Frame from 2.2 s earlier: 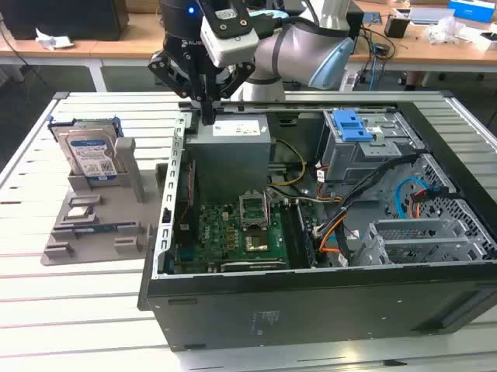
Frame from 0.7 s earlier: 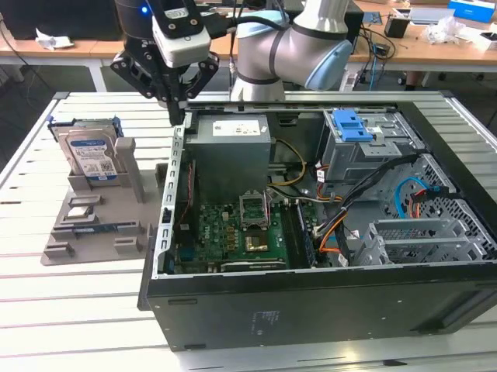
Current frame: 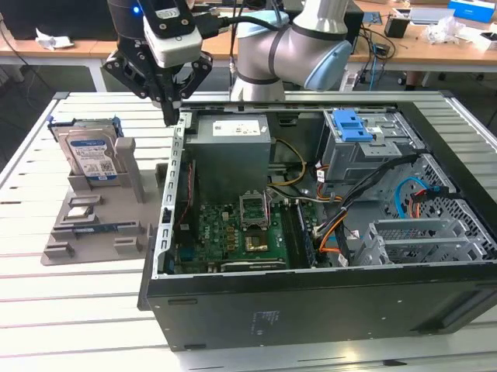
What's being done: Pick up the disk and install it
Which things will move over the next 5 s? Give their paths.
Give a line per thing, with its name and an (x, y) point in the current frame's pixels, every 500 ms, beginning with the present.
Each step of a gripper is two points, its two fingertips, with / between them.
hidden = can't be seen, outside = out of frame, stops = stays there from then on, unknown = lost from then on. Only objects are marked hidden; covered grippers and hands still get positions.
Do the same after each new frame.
gripper: (171, 122)/(171, 122) (165, 122)/(165, 122) (162, 122)/(161, 122) (157, 123)/(156, 123) (149, 123)/(149, 123) (143, 123)/(143, 123) (137, 123)/(137, 123) (131, 123)/(131, 123) (124, 123)/(124, 123) (119, 123)/(118, 123) (113, 123)/(113, 123)

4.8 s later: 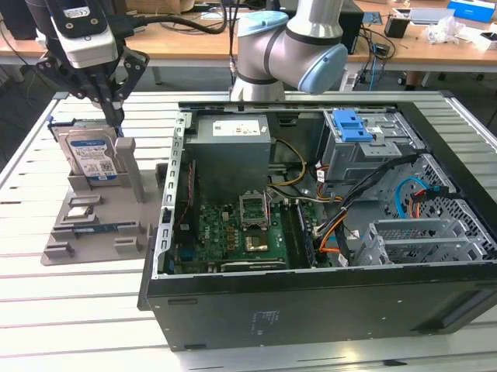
gripper: (116, 123)/(115, 123) (109, 123)/(109, 123) (102, 123)/(102, 123) (93, 123)/(93, 123) (83, 124)/(83, 124) (76, 124)/(75, 124) (61, 124)/(61, 124) (55, 124)/(55, 124) (50, 124)/(50, 124) (48, 122)/(48, 122) (47, 119)/(46, 119)

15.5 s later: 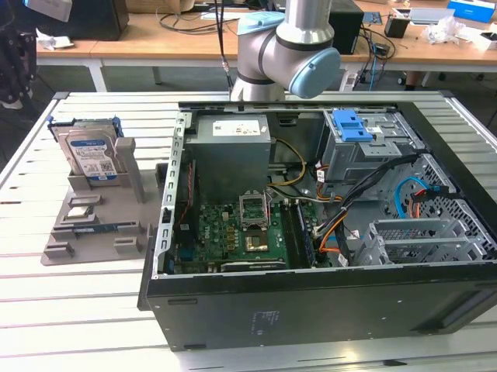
gripper: (30, 120)/(30, 120) (30, 120)/(30, 120) (30, 120)/(29, 120) (30, 120)/(29, 121) (33, 115)/(26, 126) (34, 113)/(25, 127) (37, 109)/(29, 122) (40, 106)/(32, 119) (43, 104)/(35, 117) stops

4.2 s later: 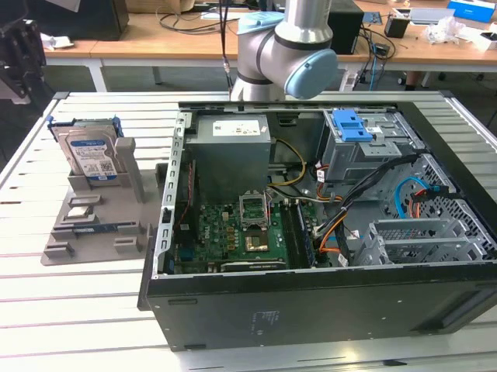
gripper: (43, 103)/(36, 116) (45, 102)/(37, 115) (46, 101)/(39, 114) (48, 100)/(41, 112) (50, 100)/(43, 112) (53, 102)/(46, 114) (56, 108)/(50, 120) (60, 110)/(54, 122) (66, 112)/(60, 123) (71, 115)/(65, 127) (73, 120)/(68, 132)

